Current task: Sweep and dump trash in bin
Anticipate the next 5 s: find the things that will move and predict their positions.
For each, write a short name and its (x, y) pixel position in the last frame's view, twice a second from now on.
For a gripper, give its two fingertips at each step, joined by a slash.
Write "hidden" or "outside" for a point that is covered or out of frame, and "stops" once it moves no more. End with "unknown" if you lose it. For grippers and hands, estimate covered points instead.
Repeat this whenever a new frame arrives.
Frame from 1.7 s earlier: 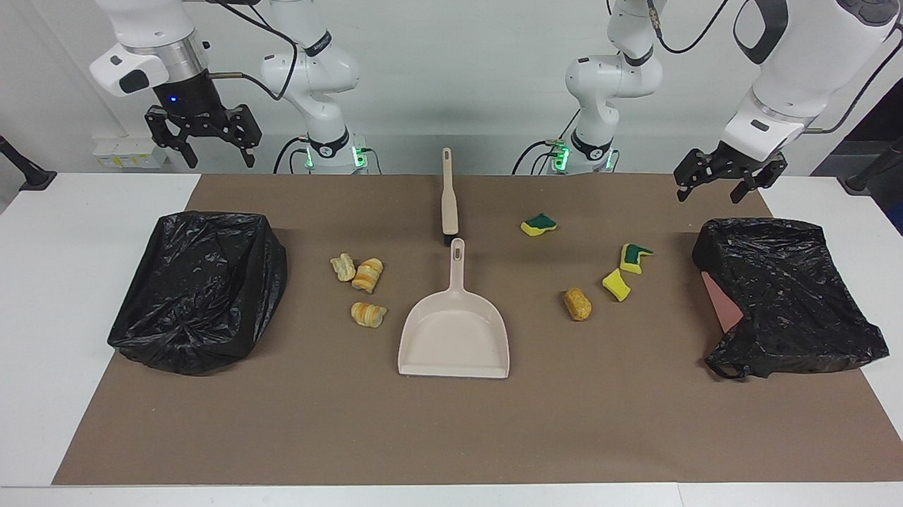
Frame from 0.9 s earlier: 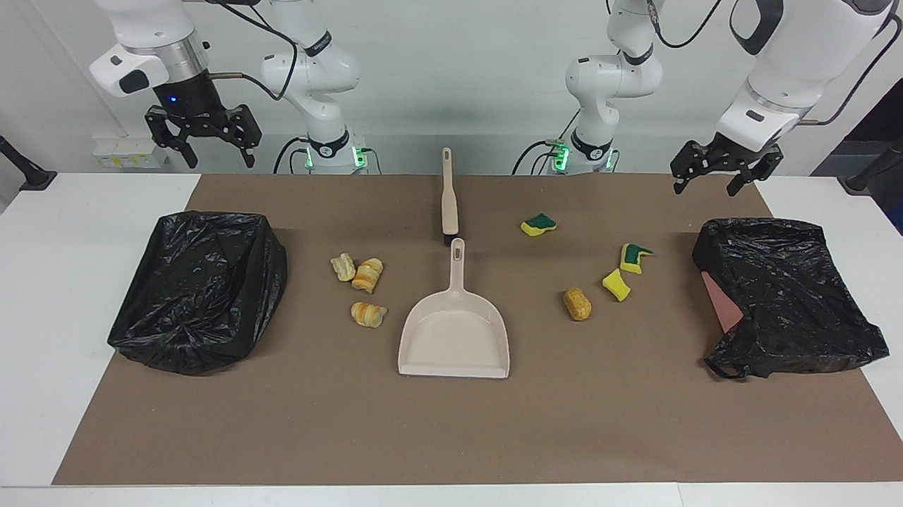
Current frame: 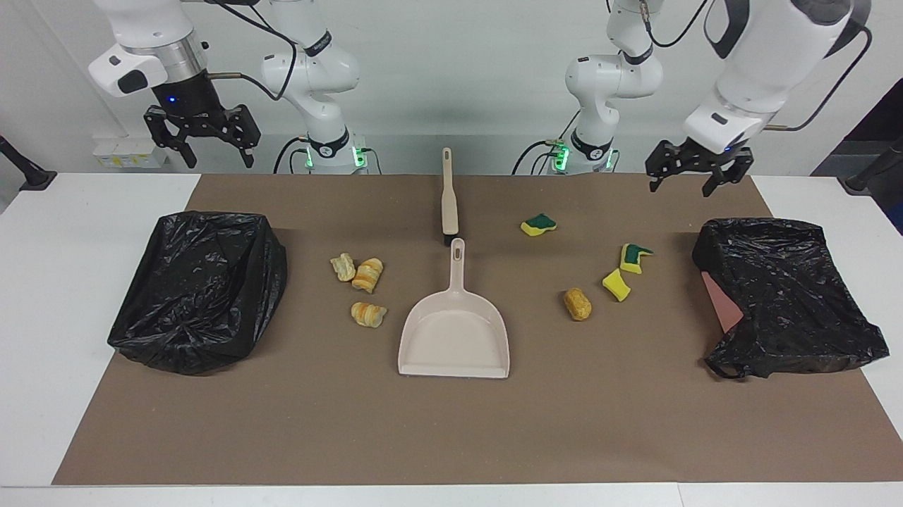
beige hand brush: (449, 201) (449, 201) (449, 201) (449, 201) (449, 201) (448, 201) (457, 201) (495, 201) (559, 220) (624, 235) (650, 242)
robot's left gripper: (654, 189)/(703, 193) (581, 200)/(624, 211) (511, 204)/(548, 215) (453, 194)/(486, 204) (438, 180)/(469, 189) (435, 181)/(460, 187) (449, 186)/(458, 188) (486, 178)/(496, 178) (539, 195)/(549, 193) (604, 215)/(614, 212) (641, 219)/(650, 216)
robot's right gripper: (195, 165)/(248, 165) (195, 165)/(248, 165) (196, 163)/(249, 163) (219, 173)/(269, 171) (240, 191)/(288, 188) (247, 194)/(293, 191) (248, 197)/(294, 194) (301, 207)/(346, 206) (399, 242)/(439, 243) (441, 263)/(478, 264) (442, 264)/(478, 266)

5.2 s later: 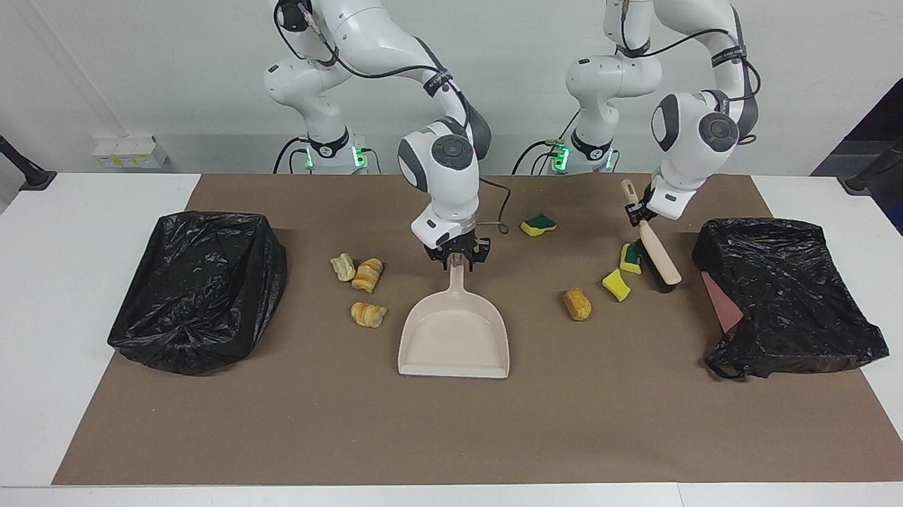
beige hand brush: (655, 244) (614, 256) (556, 249) (554, 246) (567, 252) (588, 275) (542, 263) (505, 245) (515, 222) (548, 208) (556, 189)
beige dustpan: (454, 327) (452, 332) (449, 290) (447, 271) (451, 259) (463, 260) stops
green and yellow sponge piece: (634, 258) (600, 267) (542, 261) (532, 259) (527, 258) (525, 257) (512, 251) (491, 240) (498, 236) (511, 237) (511, 237)
yellow sponge piece: (615, 284) (600, 293) (536, 285) (522, 281) (514, 279) (509, 276) (490, 265) (475, 256) stops
golden-brown bread nugget: (577, 303) (577, 303) (559, 307) (559, 307) (559, 307) (551, 305) (517, 298) (475, 282) (456, 273) stops
robot's left gripper: (634, 225)/(643, 222) (599, 237)/(609, 236) (549, 230)/(559, 230) (533, 217)/(543, 217) (554, 224)/(564, 224) (587, 256)/(598, 257) (548, 246)/(558, 248) (486, 216)/(496, 218) (505, 198)/(515, 197) (527, 189)/(535, 186) (530, 173)/(537, 168)
robot's right gripper: (446, 267)/(471, 269) (432, 272)/(446, 270) (394, 245)/(405, 238) (389, 244)/(393, 234) (396, 244)/(399, 234) (409, 243)/(413, 234) stops

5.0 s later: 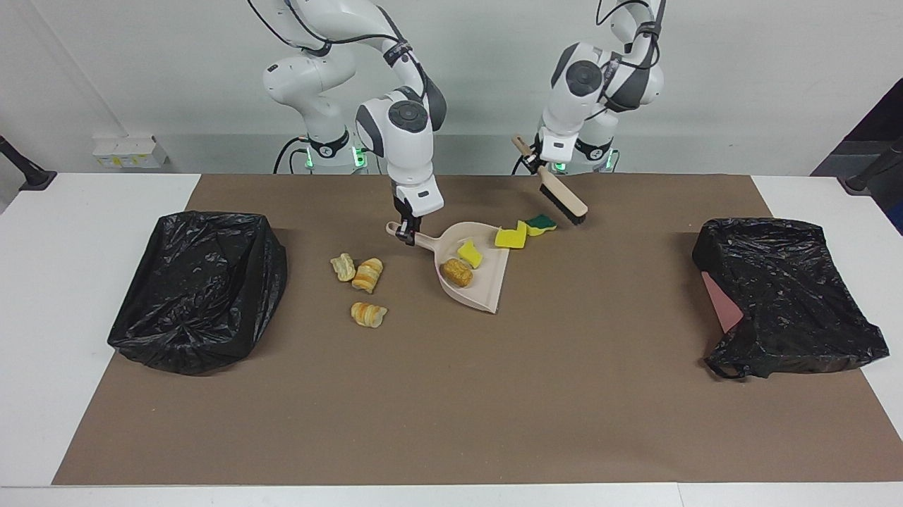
beige hand brush: (556, 189) (541, 196) (524, 220) (507, 234) (514, 242) (532, 246) (518, 240) (493, 221) stops
beige dustpan: (466, 263) (466, 263) (466, 263) (466, 263) (466, 263) (462, 265) (408, 269) (282, 263) (183, 242) (145, 234) (133, 230)
green and yellow sponge piece: (538, 225) (538, 225) (514, 241) (492, 250) (485, 254) (483, 257) (434, 259) (313, 254) (217, 240) (215, 249) (231, 242)
green and yellow sponge piece: (511, 237) (511, 237) (491, 236) (472, 239) (465, 243) (462, 245) (412, 244) (294, 236) (201, 219) (186, 218) (187, 221)
yellow sponge piece: (470, 254) (470, 254) (469, 254) (465, 255) (461, 256) (458, 259) (402, 259) (279, 253) (182, 233) (161, 230) (159, 233)
golden-brown bread nugget: (456, 273) (456, 273) (456, 273) (456, 273) (456, 273) (451, 276) (394, 279) (265, 271) (169, 250) (173, 250) (200, 250)
robot's left gripper: (531, 173)/(538, 168) (515, 184)/(521, 179) (505, 206)/(512, 203) (489, 215)/(498, 215) (498, 218)/(508, 218) (515, 225)/(524, 224) (504, 219)/(513, 219) (477, 200)/(486, 199) (478, 200)/(488, 199) (476, 209)/(507, 205) (519, 220)/(556, 219)
robot's right gripper: (411, 244)/(415, 235) (411, 244)/(415, 235) (410, 244)/(415, 235) (410, 244)/(414, 235) (410, 244)/(414, 235) (406, 245)/(411, 236) (345, 242)/(352, 232) (215, 230)/(226, 220) (99, 203)/(111, 193) (58, 203)/(64, 192) (54, 208)/(54, 195)

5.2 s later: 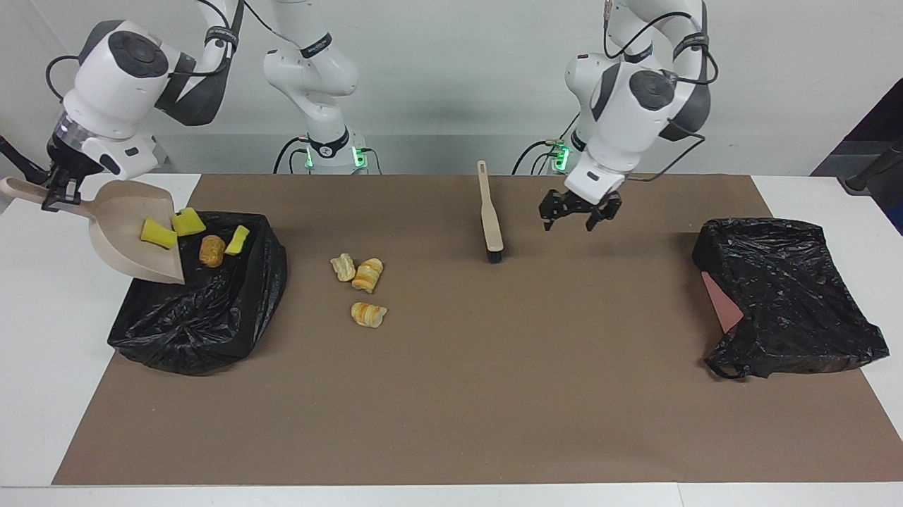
beige dustpan: (128, 228) (131, 219) (133, 210) (166, 194) (241, 219) (340, 259) (443, 310) (498, 346) (505, 360) stops
green and yellow sponge piece: (188, 223) (189, 234) (190, 245) stops
yellow sponge piece: (158, 234) (171, 245) (185, 256) (179, 273) stops
robot's left gripper: (548, 228)/(586, 229) (611, 235)/(653, 238) (659, 231)/(702, 234) (672, 218)/(718, 219) (688, 204)/(733, 204) (688, 191)/(736, 195) (685, 188)/(732, 192) (685, 181)/(732, 184) stops
robot's right gripper: (49, 208)/(50, 194) (62, 192)/(66, 178) (63, 169)/(69, 155) (87, 138)/(98, 128) (181, 158)/(196, 152) (311, 193)/(327, 192) (431, 246)/(446, 246) (488, 289)/(502, 289) (487, 297)/(504, 297) (472, 250)/(513, 248) (464, 187)/(501, 183)

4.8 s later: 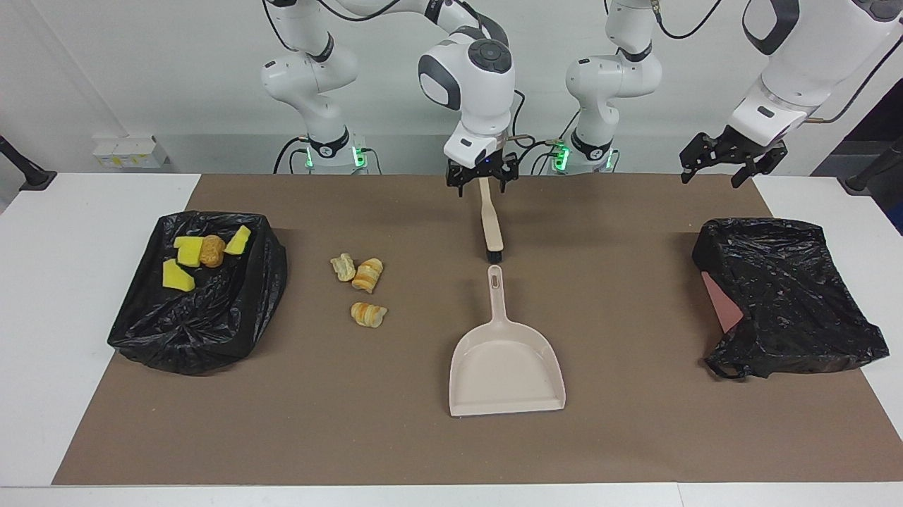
beige hand brush: (490, 218) (490, 218) (490, 218) (489, 218) (482, 220) (427, 220) (357, 236) (331, 246) (362, 245) (374, 240) (337, 251)
beige dustpan: (505, 361) (505, 361) (505, 361) (505, 361) (505, 361) (505, 361) (505, 361) (505, 361) (502, 359) (519, 334) (525, 285)
pale pastry piece: (343, 266) (343, 266) (343, 266) (343, 266) (343, 266) (343, 266) (343, 266) (348, 266) (378, 265) (396, 265) (394, 265)
small striped croissant: (367, 275) (367, 275) (367, 275) (367, 275) (367, 275) (367, 275) (367, 275) (368, 275) (392, 278) (411, 282) (411, 282)
robot's left gripper: (687, 180)/(734, 183) (687, 180)/(734, 183) (687, 180)/(734, 183) (676, 179)/(723, 184) (641, 201)/(690, 209) (563, 246)/(608, 252) (495, 288)/(536, 291) (475, 299)/(511, 302) (493, 301)/(507, 303) (536, 273)/(548, 278) (558, 237)/(568, 244)
robot's right gripper: (462, 197)/(501, 194) (465, 190)/(498, 185) (466, 190)/(498, 186) (476, 192)/(488, 190) (474, 193)/(483, 192) (420, 188)/(431, 188) (352, 209)/(363, 211) (324, 213)/(334, 215) (361, 210)/(370, 210) (368, 206)/(378, 205) (315, 219)/(325, 217)

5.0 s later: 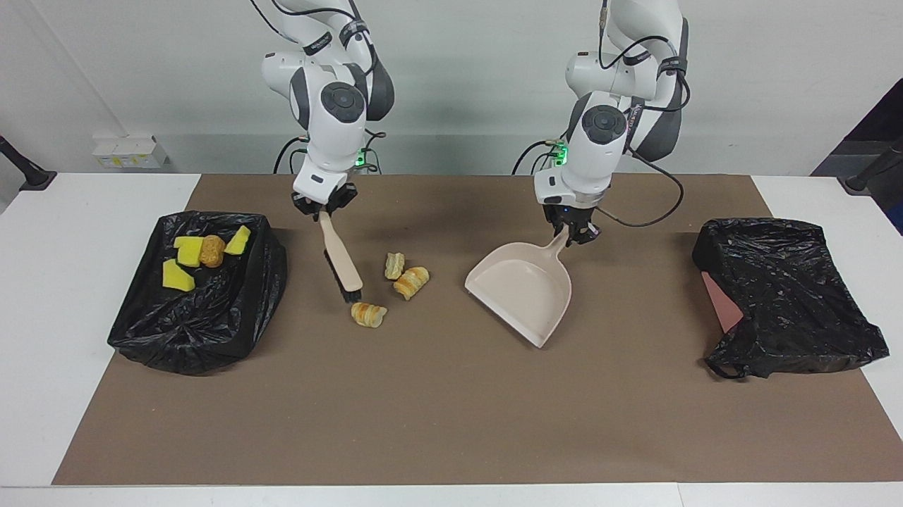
beige hand brush: (337, 251) (325, 290) (344, 290) (379, 274) (436, 252) (438, 239) (442, 220) (446, 203) (451, 211) stops
beige dustpan: (525, 286) (515, 265) (497, 264) (483, 265) (480, 266) (482, 269) (524, 273) (570, 275) (661, 260) (765, 239) (827, 231)
pale pastry piece: (394, 265) (394, 265) (394, 265) (399, 265) (450, 249) (460, 253) (498, 253) (538, 251) (626, 236) (726, 214) (779, 210)
small striped croissant: (411, 282) (411, 282) (411, 282) (419, 276) (471, 262) (488, 264) (531, 267) (577, 270) (666, 258) (768, 238) (834, 227)
small striped croissant: (368, 314) (368, 314) (373, 313) (406, 300) (466, 286) (480, 291) (523, 295) (568, 299) (662, 285) (767, 264) (830, 256)
robot's left gripper: (557, 237)/(568, 245) (558, 227)/(566, 236) (542, 230)/(548, 240) (527, 236)/(532, 246) (526, 238)/(530, 248) (524, 245)/(529, 254) (571, 259)/(576, 269) (629, 249)/(636, 261) (714, 244)/(723, 255) (827, 215)/(837, 227) (901, 195)/outside
robot's right gripper: (316, 219)/(327, 217) (296, 255)/(306, 252) (320, 258)/(331, 255) (358, 242)/(368, 239) (424, 219)/(433, 216) (422, 204)/(431, 201) (404, 174)/(415, 172) (442, 174)/(451, 173) (451, 183)/(460, 183) (444, 187)/(461, 186) (432, 197)/(467, 197)

